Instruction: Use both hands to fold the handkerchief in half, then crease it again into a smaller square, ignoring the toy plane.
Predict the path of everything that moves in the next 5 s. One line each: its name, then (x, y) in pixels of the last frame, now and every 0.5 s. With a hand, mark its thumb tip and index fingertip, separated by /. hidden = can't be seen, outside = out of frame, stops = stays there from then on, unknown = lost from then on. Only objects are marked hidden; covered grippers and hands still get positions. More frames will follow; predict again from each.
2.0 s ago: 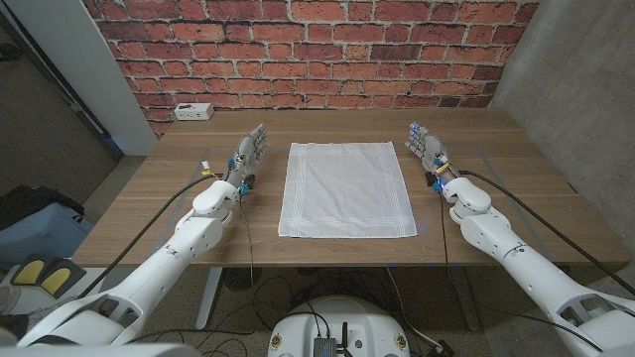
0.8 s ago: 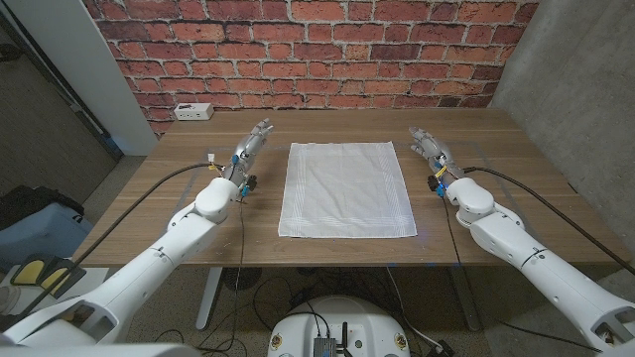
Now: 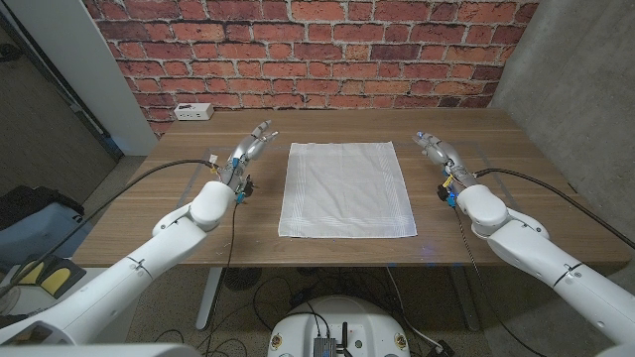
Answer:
left robot hand: (278, 133)/(270, 121) (281, 140)/(272, 126) (282, 148)/(271, 132) (280, 157)/(268, 140) (281, 165)/(267, 147) (282, 171)/(270, 153) (286, 180)/(274, 161) (290, 190)/(278, 169) (291, 198)/(282, 178) (291, 205)/(285, 185) (288, 213)/(284, 190)
right robot hand: (415, 140)/(419, 134) (413, 143)/(420, 136) (411, 149)/(419, 140) (411, 157)/(419, 146) (412, 167)/(421, 153) (412, 175)/(422, 160) (411, 183)/(421, 169) (410, 192)/(420, 178) (409, 199)/(418, 185) (409, 205)/(416, 190) (408, 211)/(416, 194)

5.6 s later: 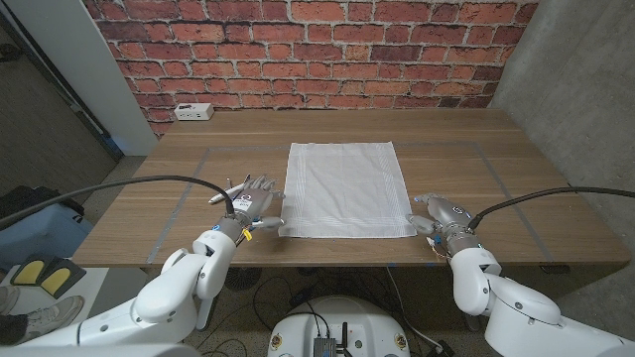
left robot hand: (286, 221)/(284, 195) (283, 226)/(284, 203) (281, 229)/(284, 207) (279, 232)/(283, 211) (279, 233)/(284, 214) (280, 232)/(285, 213) (280, 231)/(285, 213) (281, 231)/(286, 212) (282, 231)/(289, 214) (284, 231)/(292, 216) (289, 230)/(295, 218)
right robot hand: (407, 217)/(415, 199) (407, 222)/(412, 201) (407, 226)/(408, 203) (407, 230)/(404, 205) (407, 235)/(402, 209) (409, 238)/(403, 215) (409, 232)/(402, 217) (406, 226)/(402, 220) (405, 222)/(401, 217) (404, 217)/(401, 212) (405, 213)/(402, 207)

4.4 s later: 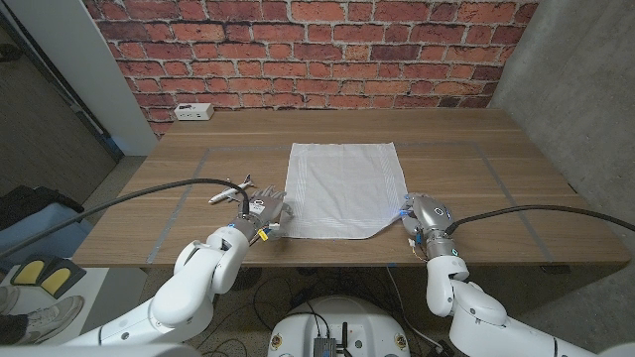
left robot hand: (284, 231)/(292, 215) (288, 230)/(295, 218) (292, 227)/(296, 220) (286, 224)/(290, 217) (280, 223)/(282, 215) (281, 215)/(284, 204) (287, 210)/(287, 199) (291, 214)/(289, 202) (295, 218)/(292, 204) (303, 220)/(297, 208) (302, 217)/(300, 211)
right robot hand: (404, 218)/(401, 213) (405, 213)/(402, 208) (405, 209)/(403, 204) (406, 205)/(404, 200) (409, 203)/(407, 198) (412, 202)/(410, 197) (418, 202)/(416, 197) stops

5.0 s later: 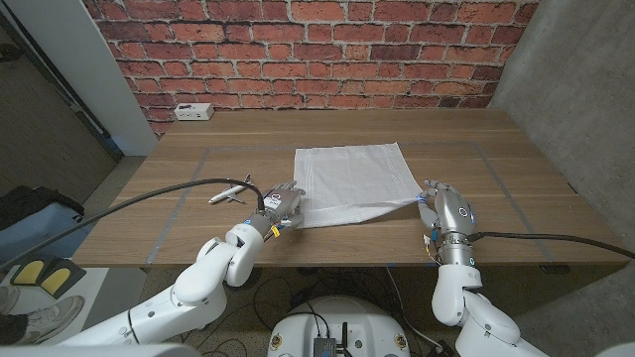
left robot hand: (302, 217)/(300, 211) (301, 213)/(300, 208) (302, 209)/(300, 204) (302, 210)/(300, 205) (302, 210)/(300, 204) (298, 202)/(294, 197) (287, 190)/(285, 184) (284, 177)/(282, 171) (287, 166)/(284, 160) (292, 156)/(290, 151) (295, 154)/(293, 149)
right robot hand: (420, 202)/(418, 197) (421, 202)/(420, 197) (430, 203)/(429, 198) (434, 200)/(433, 194) (437, 191)/(435, 185) (434, 181)/(431, 175) (429, 172)/(426, 166) (426, 163)/(423, 158) (425, 157)/(423, 152) (425, 153)/(423, 148) (423, 152)/(421, 147)

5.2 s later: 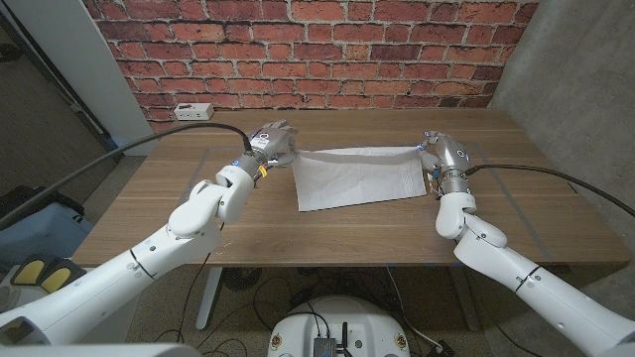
white handkerchief: (358, 178) (356, 178) (355, 179) (353, 179) (346, 182) stops
left robot hand: (296, 156)/(294, 151) (294, 161)/(293, 155) (292, 164)/(290, 159) (289, 167)/(287, 161) (285, 169)/(284, 162) (283, 166)/(281, 155) (284, 164)/(281, 147) (292, 168)/(290, 150) (302, 172)/(297, 157) (309, 181)/(305, 167) (312, 190)/(309, 175)
right robot hand: (421, 152)/(419, 148) (416, 152)/(414, 148) (412, 155)/(410, 150) (409, 154)/(407, 150) (404, 151)/(404, 147) (401, 151)/(402, 145) (399, 151)/(401, 146) (398, 155)/(400, 150) (400, 163)/(401, 155) (401, 169)/(402, 160) (401, 176)/(402, 163)

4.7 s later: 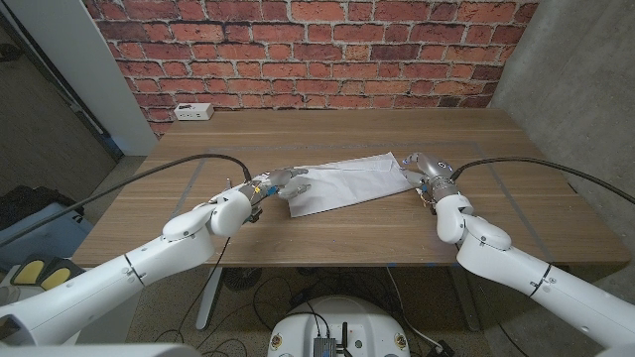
white handkerchief: (344, 182) (344, 182) (344, 182) (343, 182) (342, 182) (340, 182) (338, 182) (333, 182) (329, 182) (325, 182) (322, 182)
left robot hand: (311, 185)/(308, 171) (314, 193)/(311, 178) (314, 195)/(311, 181) stops
right robot hand: (402, 172)/(403, 162) (401, 179)/(402, 165) (402, 184)/(402, 167) (403, 189)/(403, 169) (401, 188)/(399, 172) (398, 185)/(395, 174) (395, 182)/(391, 177) (384, 171)/(381, 166) (371, 161)/(368, 156) (357, 155)/(354, 150) (348, 152)/(345, 147)

